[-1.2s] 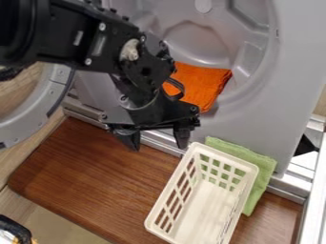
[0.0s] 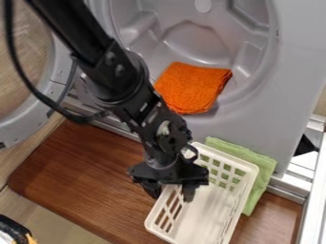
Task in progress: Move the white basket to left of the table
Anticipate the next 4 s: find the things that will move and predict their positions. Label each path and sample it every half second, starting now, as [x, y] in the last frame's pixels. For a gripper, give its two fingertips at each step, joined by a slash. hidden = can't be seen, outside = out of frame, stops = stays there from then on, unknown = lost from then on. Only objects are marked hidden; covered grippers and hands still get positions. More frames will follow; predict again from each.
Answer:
white plastic basket: [203, 198] [207, 196] [201, 191] [163, 176] [125, 168] [111, 169] [108, 168] [108, 169] [95, 172]
green cloth: [233, 173] [230, 172] [227, 171] stops
black robot gripper: [155, 198]/[188, 201] [164, 197]/[181, 199] [160, 194]/[171, 195] [121, 182]/[132, 183] [82, 175]/[94, 176] [73, 175]/[85, 175] [70, 175]/[92, 173] [69, 170]/[108, 168] [67, 145]/[111, 144]

